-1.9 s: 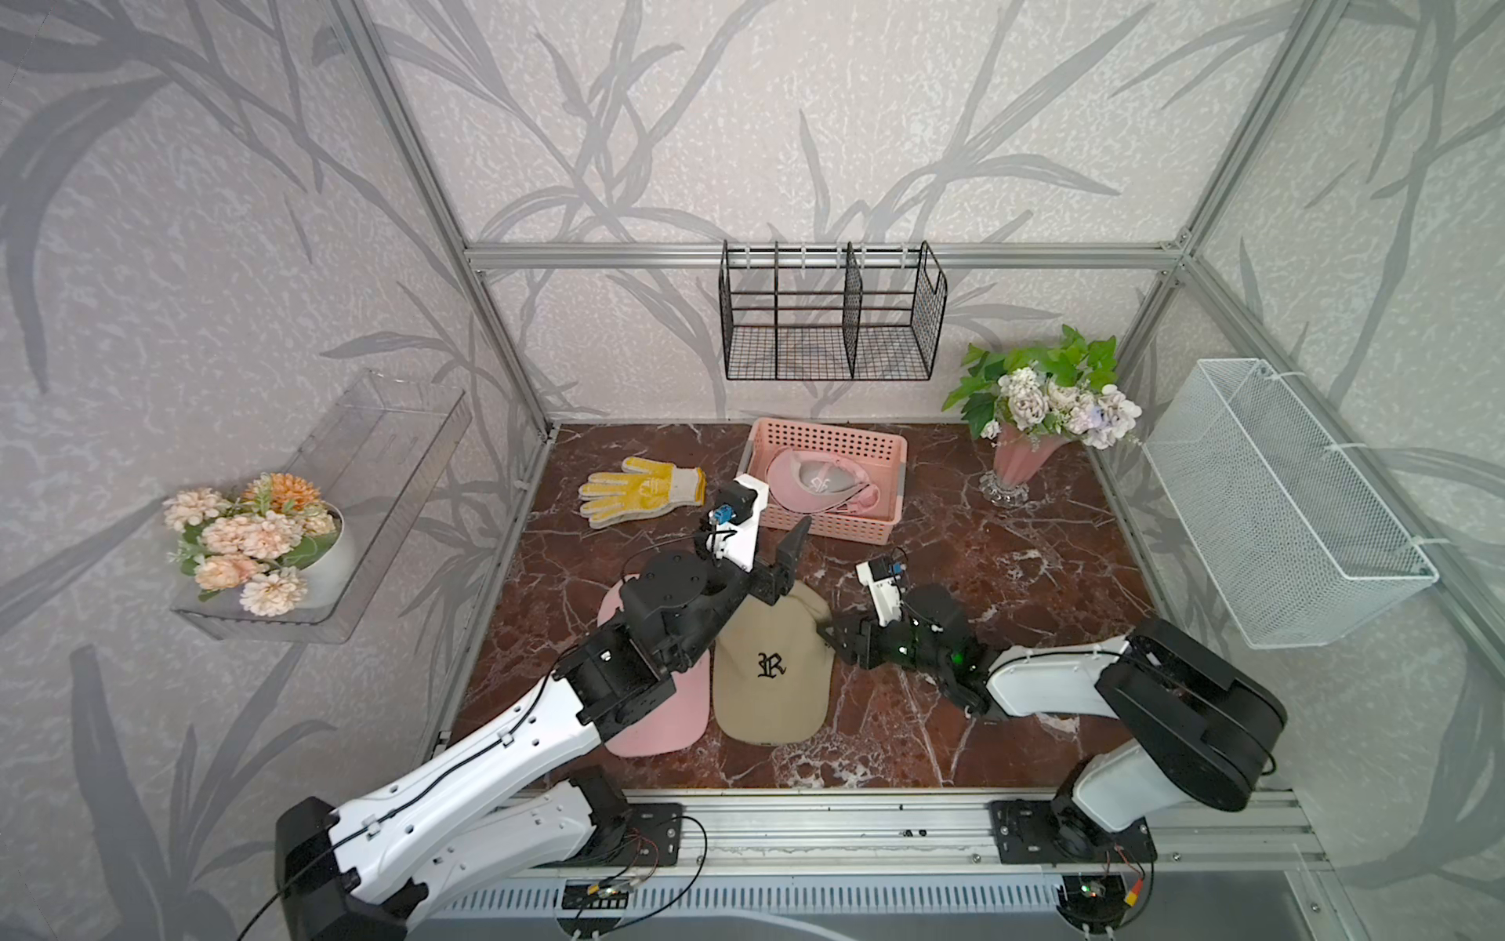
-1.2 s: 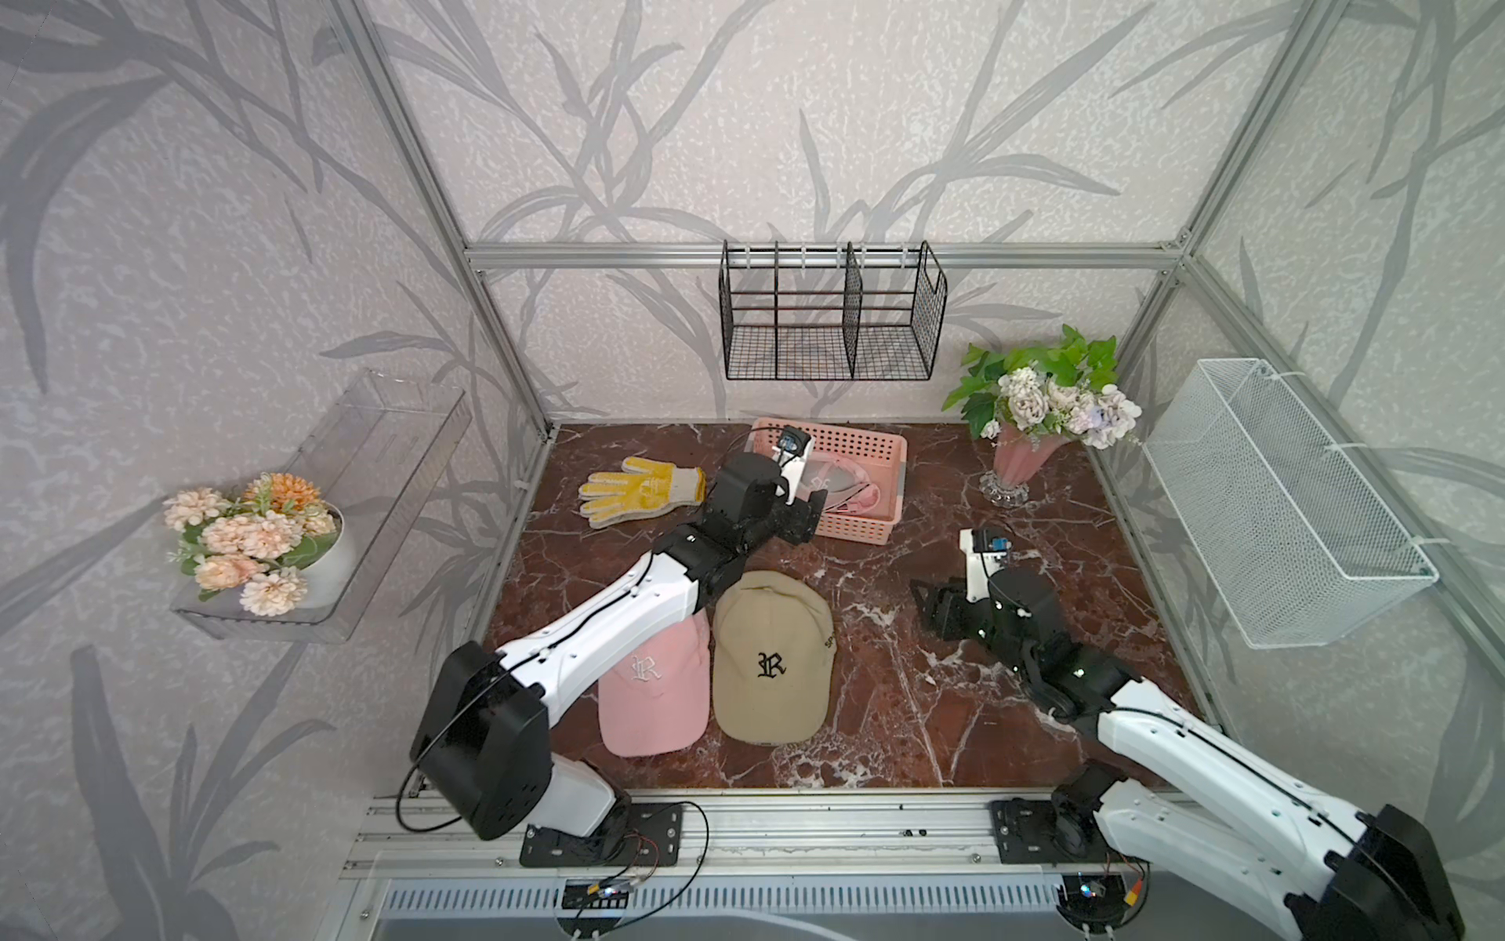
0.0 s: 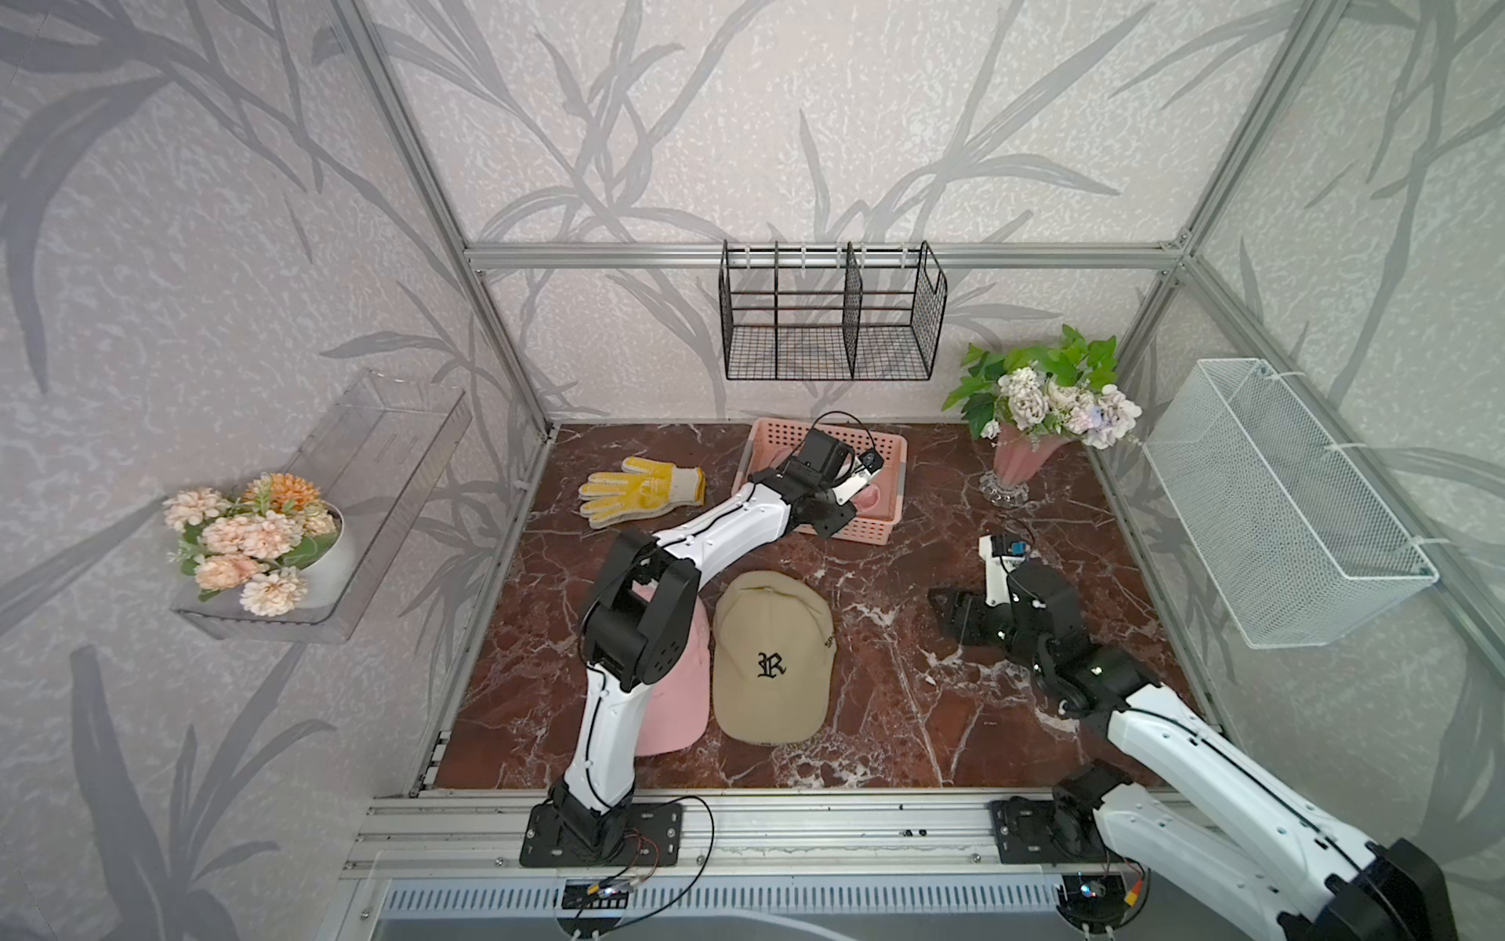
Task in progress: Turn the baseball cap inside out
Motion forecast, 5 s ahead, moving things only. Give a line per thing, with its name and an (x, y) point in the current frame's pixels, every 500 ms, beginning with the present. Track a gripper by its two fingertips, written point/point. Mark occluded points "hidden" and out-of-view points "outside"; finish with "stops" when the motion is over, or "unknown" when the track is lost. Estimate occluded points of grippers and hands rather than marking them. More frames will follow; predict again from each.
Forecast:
pink baseball cap: (832, 482) (835, 480) (839, 452) (890, 469) (919, 520) (922, 537) (918, 544) (914, 541) (911, 536) (906, 530) (900, 519)
robot's left gripper: (832, 495)/(846, 514) (839, 492)/(841, 494) (855, 439)/(857, 443) (878, 444)/(881, 447) (884, 511)/(886, 515) (884, 517)/(885, 521) (871, 520)/(884, 554) (886, 536)/(887, 540) (877, 535)/(879, 538) (861, 523)/(863, 525) (851, 506)/(853, 508)
robot's right gripper: (931, 593)/(968, 595) (931, 592)/(967, 595) (932, 581)/(970, 580) (936, 524)/(977, 513) (947, 511)/(990, 497) (949, 523)/(950, 522) (946, 532)/(948, 530) (944, 534)/(946, 533) (955, 527)/(985, 520) (977, 530)/(1011, 528) (981, 531)/(1029, 528)

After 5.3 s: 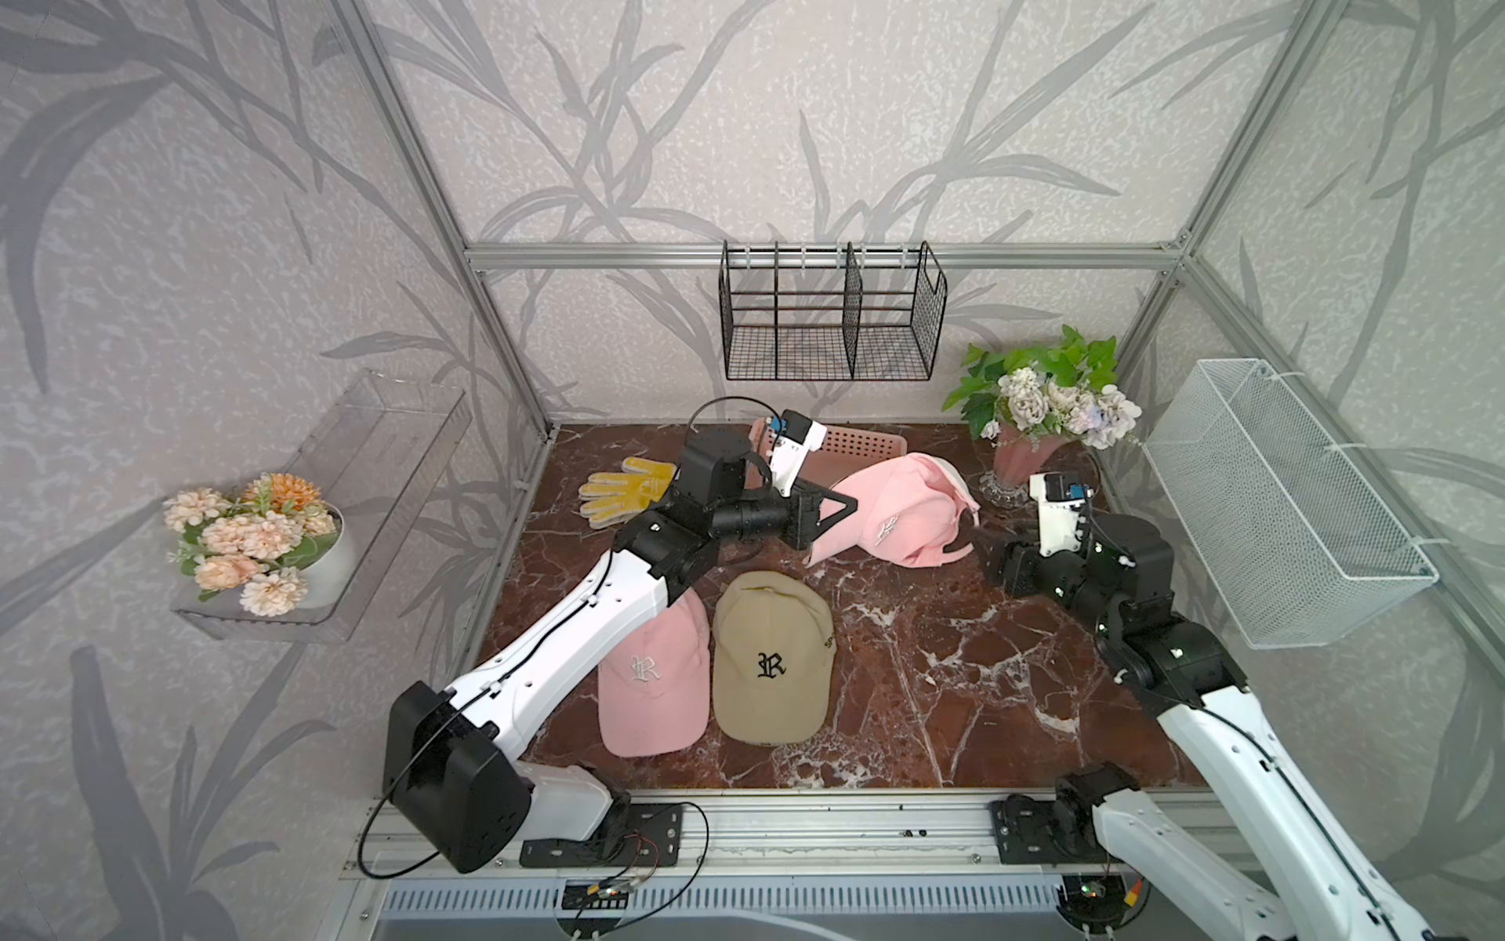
pink baseball cap: (898, 510) (896, 513) (901, 520) (903, 526) (905, 519) (903, 516) (886, 504) (884, 484) stops
robot's left gripper: (852, 503)/(854, 504) (851, 505)/(854, 506) (856, 511)/(859, 512) (862, 518)/(864, 519) (865, 507)/(867, 508) (848, 500)/(850, 501) (832, 495)/(834, 494) (833, 482)/(834, 480) (836, 487)/(836, 484) (830, 487)/(829, 478) (829, 526)/(846, 484)
robot's right gripper: (972, 532)/(1016, 525) (940, 551)/(969, 538) (936, 536)/(964, 530) (933, 530)/(962, 524) (926, 541)/(930, 539) (954, 535)/(955, 534) (942, 541)/(969, 529) (881, 589)/(914, 547) (865, 564)/(903, 523) (883, 532)/(893, 524) (909, 526)/(913, 523)

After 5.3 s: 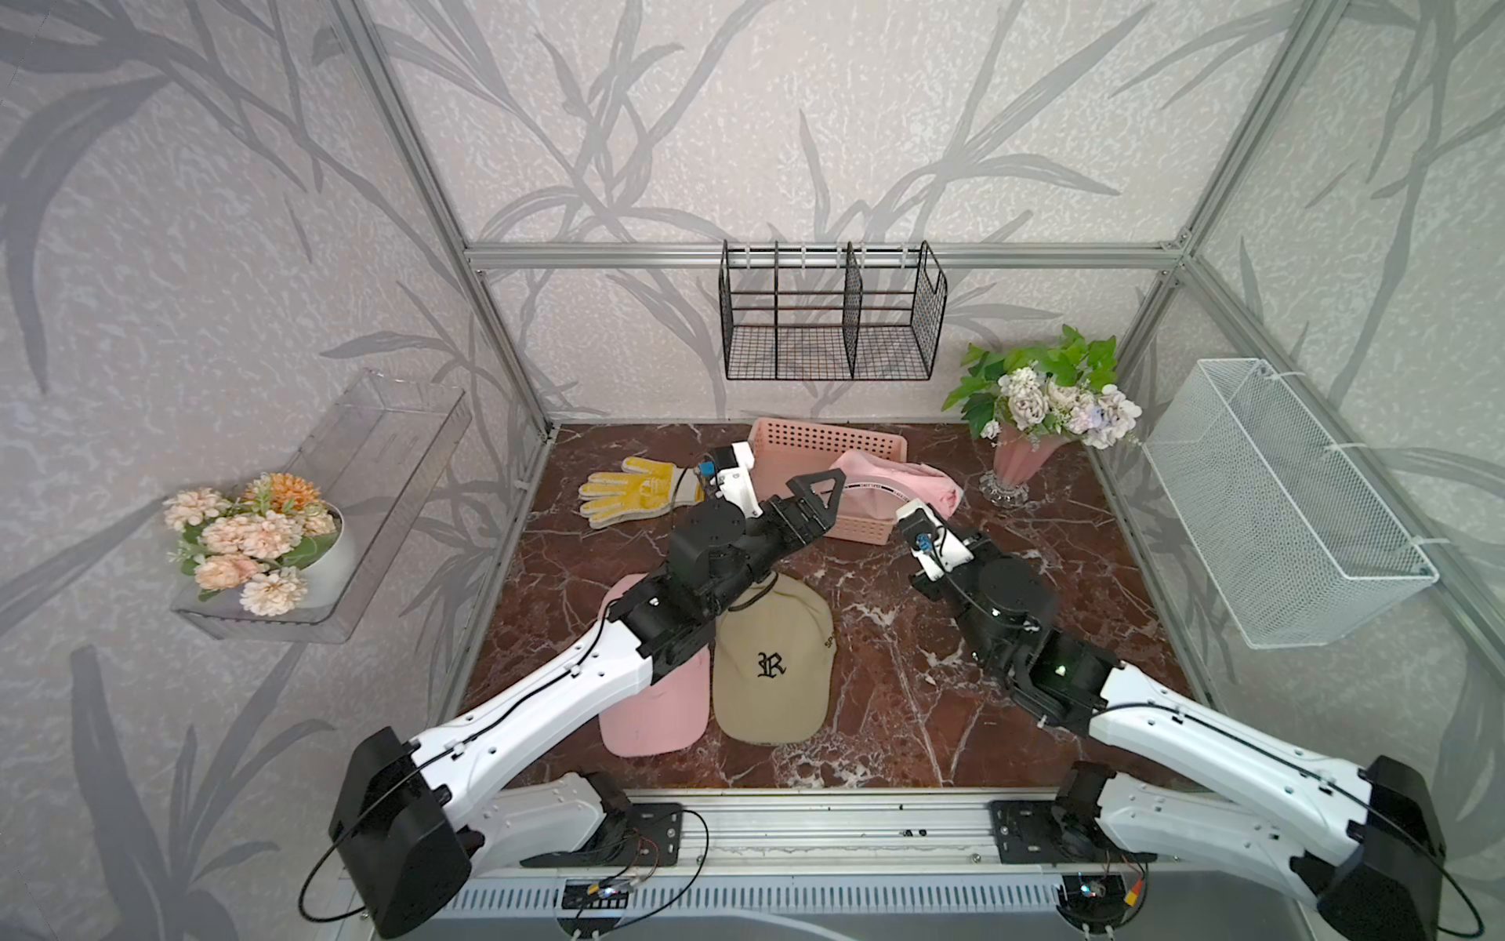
pink baseball cap: (894, 485) (878, 516) (865, 542) (867, 540) (852, 525) (845, 522) (844, 513) (847, 501) (865, 506) (874, 497) (875, 492)
robot's left gripper: (802, 500)/(841, 475) (825, 447)/(875, 489) (863, 487)/(882, 523) (869, 513)/(871, 517) (840, 489)/(841, 493) (828, 483)/(830, 487) (828, 469)/(829, 473) (826, 461)/(827, 464) (831, 465)/(832, 468) (836, 459)/(838, 460) (830, 454)/(832, 455)
robot's right gripper: (926, 509)/(930, 506) (931, 516)/(935, 513) (912, 534)/(915, 531) (910, 540)/(919, 531) (895, 551)/(909, 530) (886, 578)/(894, 554) (880, 584)/(885, 563) (883, 560)/(884, 557) (946, 500)/(948, 500) (946, 508)/(962, 508) (948, 513)/(958, 514)

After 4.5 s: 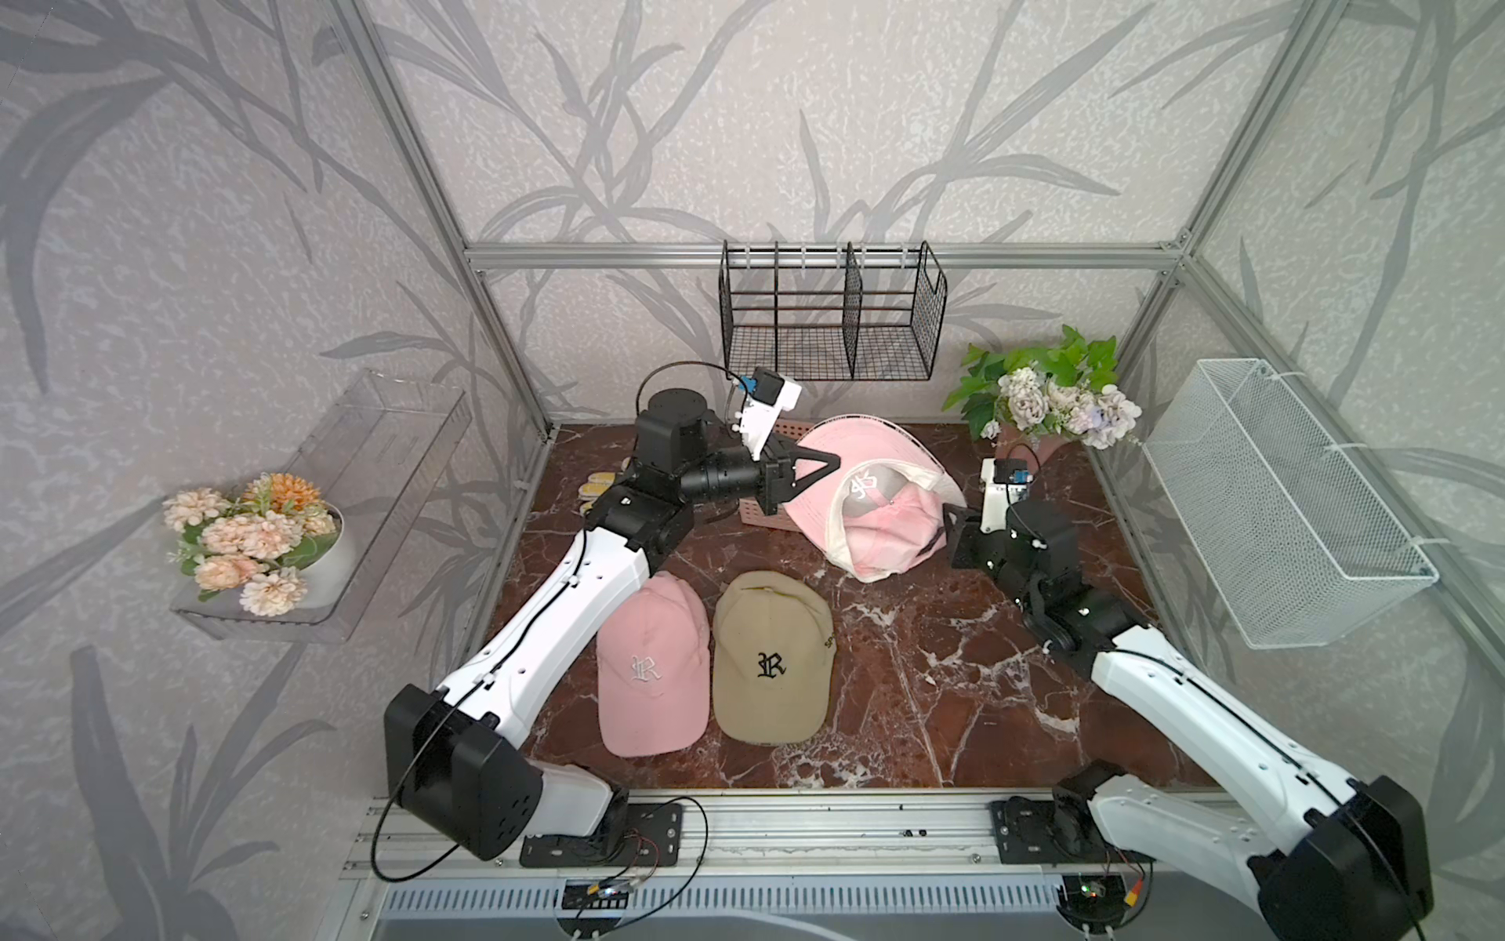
pink baseball cap: (875, 496) (875, 492) (872, 478) (864, 456) (852, 454) (864, 452) (880, 450) (881, 470) (879, 474) (886, 490) (894, 492)
robot's left gripper: (836, 458)/(838, 460) (829, 454)/(832, 455) (825, 437)/(827, 438) (809, 426)/(812, 426) (796, 441)/(798, 440) (807, 443)/(809, 441) (833, 418)/(836, 418) (839, 429)/(842, 430) (838, 430)/(841, 432) (848, 443)/(851, 444) (848, 446)/(851, 448)
robot's right gripper: (946, 508)/(961, 509) (949, 513)/(958, 514) (938, 515)/(975, 511) (934, 528)/(972, 510) (850, 568)/(882, 530) (862, 531)/(871, 523) (864, 549)/(870, 540) (872, 577)/(892, 551) (932, 520)/(970, 504) (947, 509)/(970, 504) (963, 525)/(966, 525)

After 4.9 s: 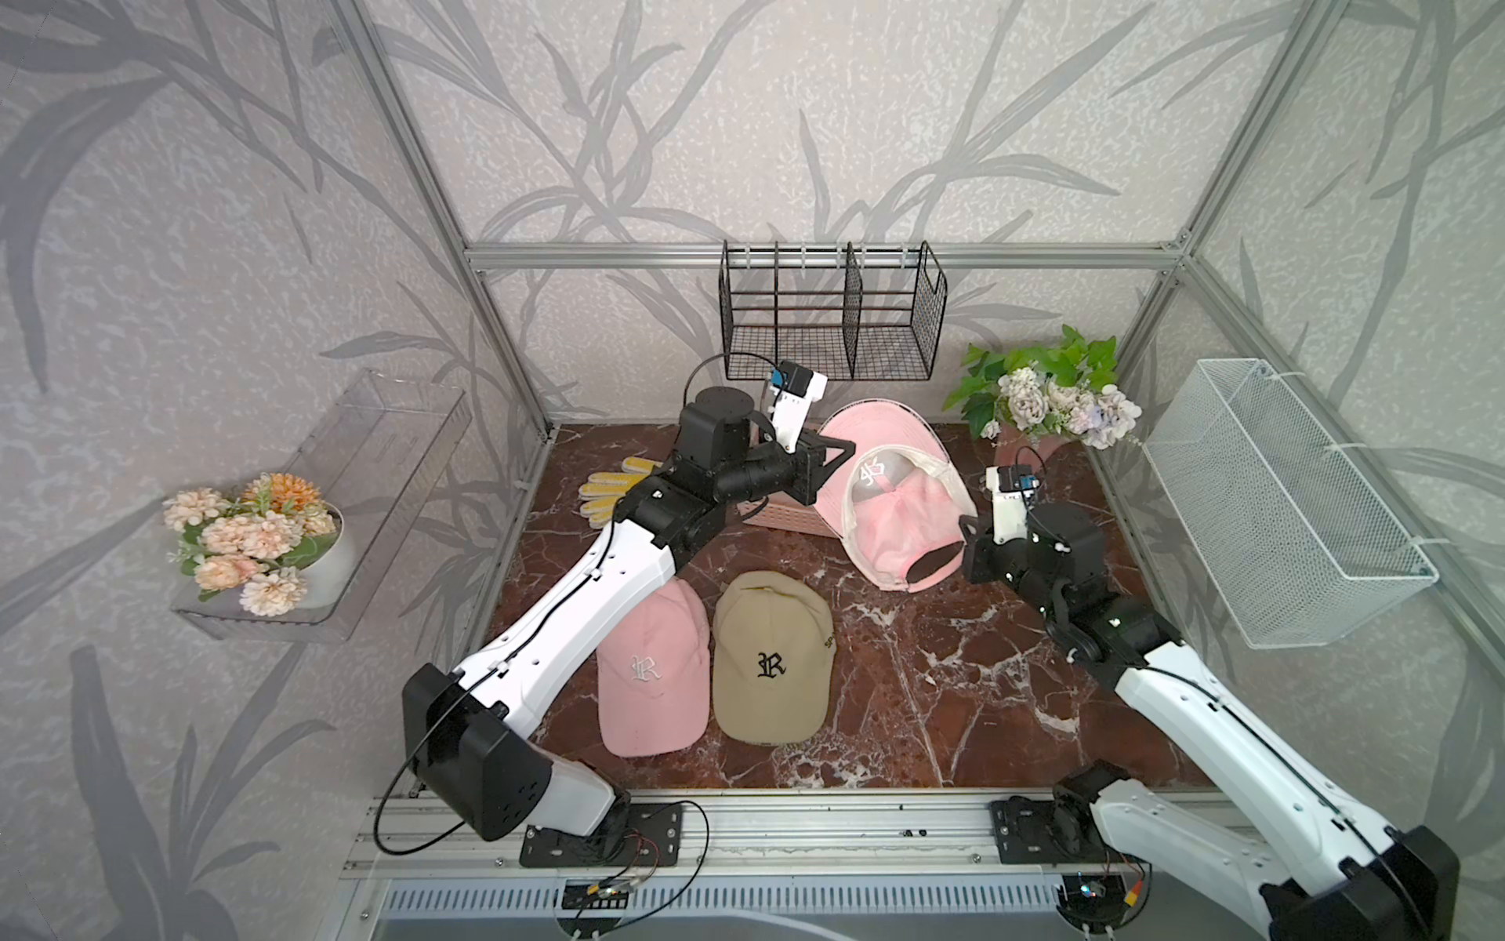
robot's left gripper: (847, 444)/(850, 446) (855, 453)/(858, 455) (872, 459)/(875, 461) (881, 461)/(884, 462) (879, 454)/(882, 455) (881, 461)/(884, 462) (880, 459)/(882, 459) (874, 455)/(877, 456) (872, 453)/(875, 454) (867, 450)/(870, 451) (855, 438)/(858, 440)
robot's right gripper: (963, 520)/(966, 519) (952, 523)/(983, 515) (882, 512)/(887, 509) (884, 484)/(886, 483) (920, 469)/(922, 469) (894, 492)/(896, 491) (888, 522)/(889, 521) (948, 513)/(950, 513) (919, 544)/(920, 543) (898, 550)/(917, 539) (973, 493)/(1004, 499)

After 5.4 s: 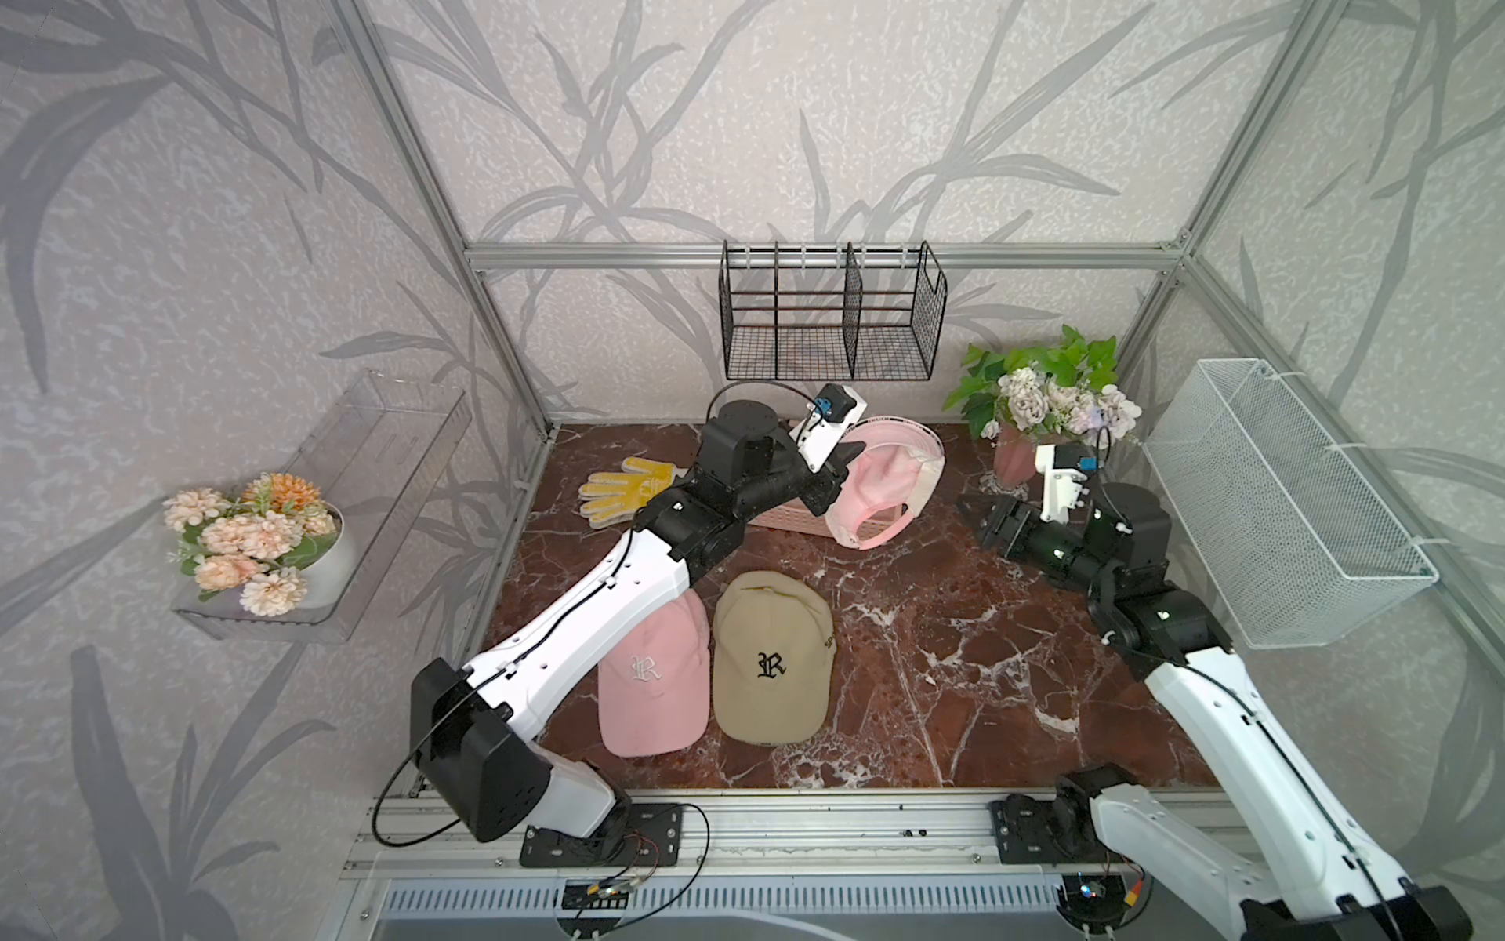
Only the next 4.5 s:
robot's left gripper: (858, 442)/(861, 445) (874, 450)/(877, 454) (865, 441)/(868, 444) (869, 443)/(872, 445) (876, 436)/(880, 437) (872, 442)/(876, 444) (864, 468)/(867, 472) (884, 482)/(887, 486) (889, 489)/(892, 493) (892, 500)/(900, 518)
robot's right gripper: (958, 499)/(983, 508) (939, 505)/(959, 506) (961, 508)/(963, 508) (952, 518)/(973, 519) (906, 510)/(907, 510) (921, 500)/(939, 500) (976, 465)/(990, 483) (963, 471)/(968, 495) (958, 476)/(961, 492) (955, 484)/(956, 487)

